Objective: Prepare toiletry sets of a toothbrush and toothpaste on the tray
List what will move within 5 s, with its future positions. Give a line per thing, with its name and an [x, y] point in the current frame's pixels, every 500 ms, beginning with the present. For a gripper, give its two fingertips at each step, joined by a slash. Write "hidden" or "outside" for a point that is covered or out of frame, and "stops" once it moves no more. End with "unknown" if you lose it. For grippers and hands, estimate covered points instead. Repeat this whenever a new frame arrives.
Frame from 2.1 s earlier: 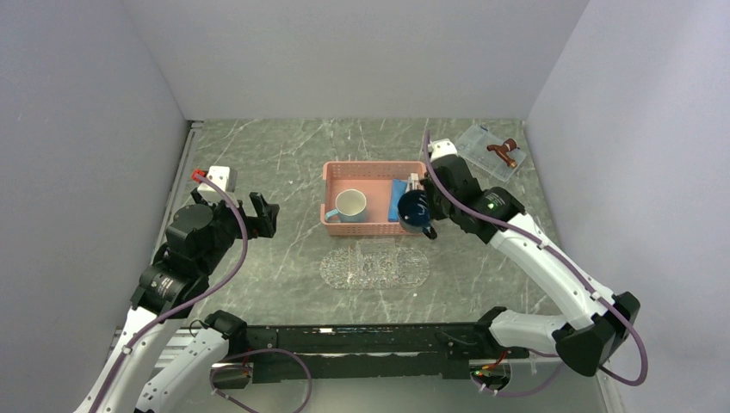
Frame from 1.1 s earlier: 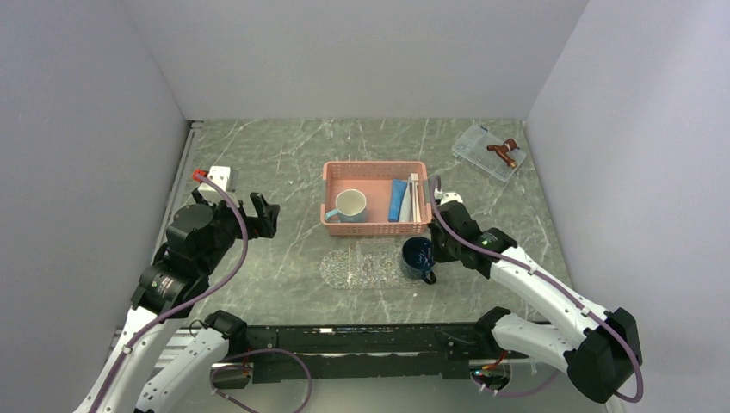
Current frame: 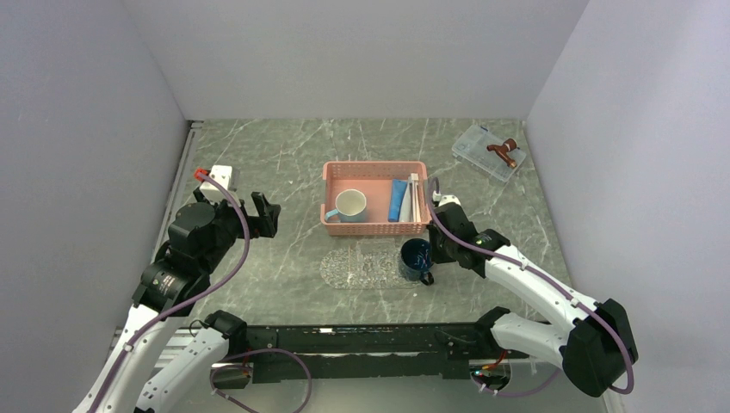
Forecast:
light blue mug: [349, 206] [349, 206] [349, 206] [349, 206] [349, 206] [349, 206] [349, 206] [349, 206] [353, 205] [345, 184] [329, 186]
robot's left gripper: [242, 202]/[278, 206] [242, 202]/[278, 206] [255, 203]/[290, 209] [297, 195]/[325, 209] [325, 184]/[344, 197] [335, 185]/[351, 199] [340, 191]/[353, 203] [346, 195]/[350, 199] [348, 195]/[348, 195] [338, 171]/[338, 171] [313, 176]/[313, 177]
robot's right gripper: [432, 252]/[433, 252] [424, 249]/[438, 248] [423, 227]/[442, 226] [427, 227]/[447, 225] [427, 228]/[446, 226] [426, 237]/[445, 234] [426, 241]/[445, 238] stops

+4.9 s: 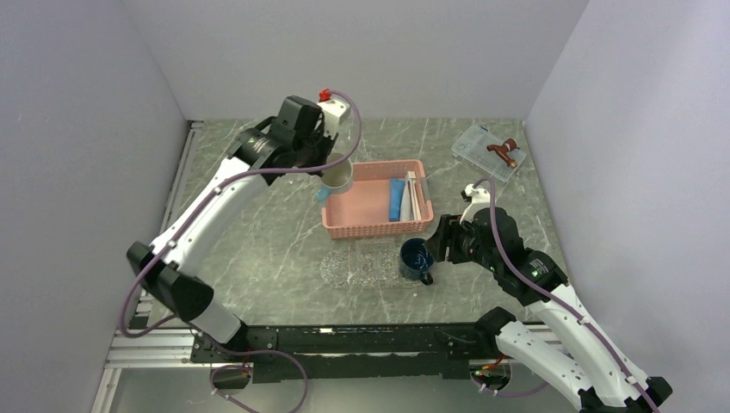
light blue mug: [334, 177] [316, 215] [316, 247] [328, 251] [333, 254] stops
robot's left gripper: [324, 163]/[324, 163] [302, 206]/[302, 206] [304, 237]/[304, 237] [317, 238]/[317, 238] [321, 245]/[321, 245] [324, 246]/[324, 246] [323, 245]/[327, 247] [321, 236]/[333, 241] [309, 224]/[330, 234] [287, 217]/[319, 233] [275, 231]/[306, 248]
robot's right gripper: [426, 243]/[445, 241] [425, 238]/[444, 237] [424, 237]/[443, 237] [425, 239]/[444, 239] [424, 239]/[443, 240] [424, 241]/[443, 241] [424, 242]/[443, 242] [422, 240]/[443, 240] [414, 222]/[434, 222] [399, 203]/[419, 202] [394, 193]/[410, 193]

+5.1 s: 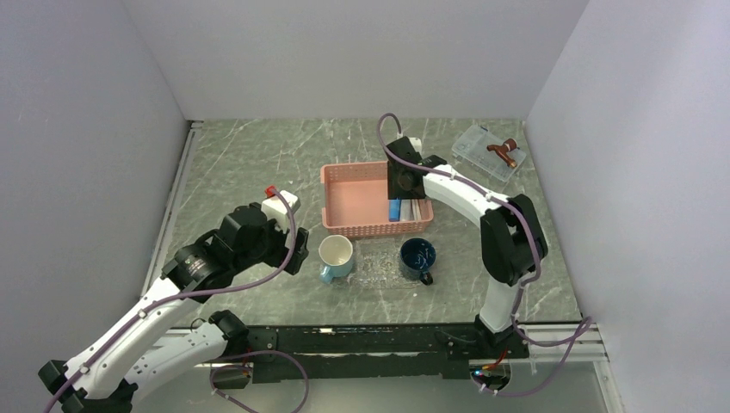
white toothpaste tube with red cap: [406, 201] [406, 201] [406, 201] [406, 201] [406, 201] [407, 191] [393, 194] [379, 243] [366, 286] [355, 294] [350, 293]
robot's left gripper: [276, 234]/[307, 252] [278, 235]/[308, 254] [279, 235]/[309, 253] [280, 235]/[310, 254] [280, 235]/[310, 254] [280, 235]/[310, 254] [281, 236]/[310, 255] [302, 244]/[322, 271] [321, 261]/[330, 292] [330, 270]/[333, 297] [332, 277]/[333, 294]
robot's right gripper: [396, 196]/[411, 196] [398, 198]/[412, 198] [400, 198]/[407, 199] [400, 199]/[411, 199] [404, 200]/[407, 200] [408, 173]/[411, 174] [390, 181]/[393, 181] [373, 237]/[374, 236] [361, 285]/[361, 283] [347, 296]/[346, 294] [342, 289]/[342, 286]

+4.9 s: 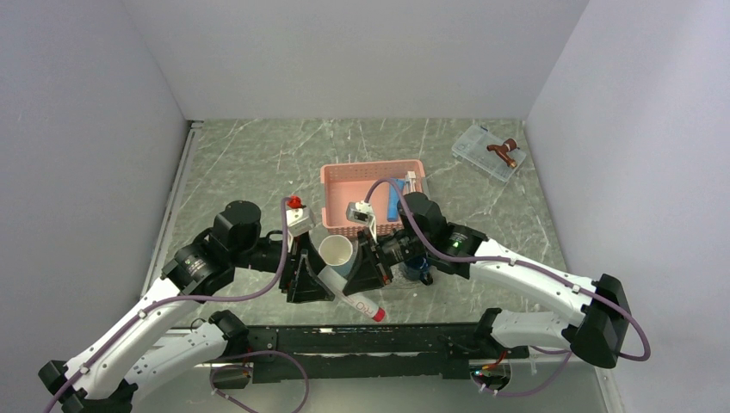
white toothpaste tube with red cap: [350, 293] [350, 294] [351, 288] [352, 275] [354, 264] [364, 250] [369, 242] stops
robot's left gripper: [332, 274]/[333, 296] [332, 280]/[333, 292] [332, 287]/[332, 287] [333, 279]/[333, 279] [339, 258]/[339, 258] [356, 248]/[356, 248] [367, 233]/[367, 233] stops
robot's right gripper: [343, 291]/[343, 289] [341, 290]/[341, 287] [341, 293]/[340, 287] [358, 269]/[366, 250] [395, 239]/[416, 229] [414, 242]/[437, 236] [418, 248]/[441, 243] stops

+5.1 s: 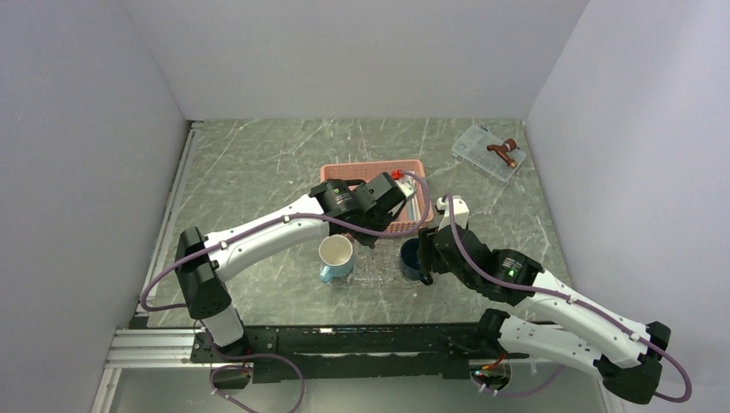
robot's left gripper: [369, 238]/[369, 238] [370, 240]/[370, 240] [367, 243]/[367, 243] [366, 246]/[366, 246] [366, 247]/[366, 247] [366, 247]/[367, 248] [362, 242]/[372, 251] [354, 220]/[371, 233] [329, 207]/[355, 224] [300, 216]/[333, 236] [283, 222]/[316, 243]
robot's right gripper: [419, 252]/[442, 246] [419, 252]/[442, 247] [419, 253]/[442, 248] [419, 253]/[442, 248] [419, 253]/[442, 248] [419, 253]/[442, 248] [418, 254]/[441, 248] [411, 247]/[436, 242] [400, 217]/[425, 213] [389, 206]/[412, 204] [383, 203]/[405, 203]

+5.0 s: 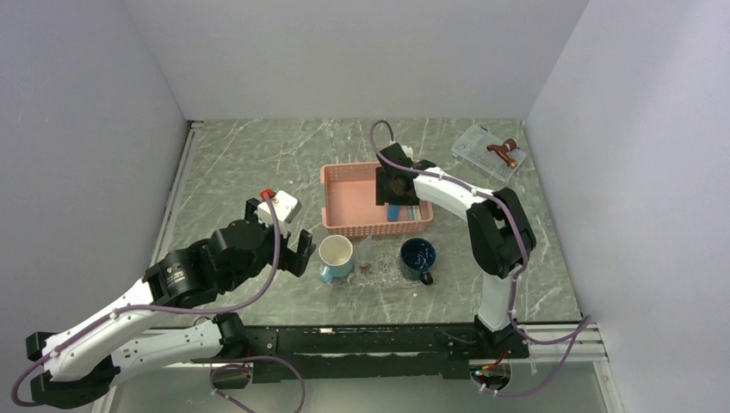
blue toothpaste tube: [395, 200] [395, 200] [395, 200] [395, 195] [396, 184] [390, 178] [374, 201] [366, 212] [359, 219] [353, 221] [350, 225]
robot's left gripper: [281, 224]/[314, 245] [279, 227]/[312, 248] [279, 227]/[312, 247] [278, 227]/[311, 246] [282, 227]/[314, 248] [314, 239]/[338, 262] [341, 248]/[354, 272] [354, 248]/[358, 273] [359, 247]/[360, 270] [359, 252]/[359, 267] [356, 254]/[356, 265]
robot's right gripper: [382, 203]/[404, 203] [381, 205]/[401, 207] [386, 200]/[401, 202] [391, 200]/[398, 201] [393, 178]/[399, 179] [383, 178]/[388, 178] [366, 205]/[369, 202] [363, 211]/[362, 207] [352, 218]/[351, 215] [347, 219]/[347, 216] [344, 223]/[343, 220]

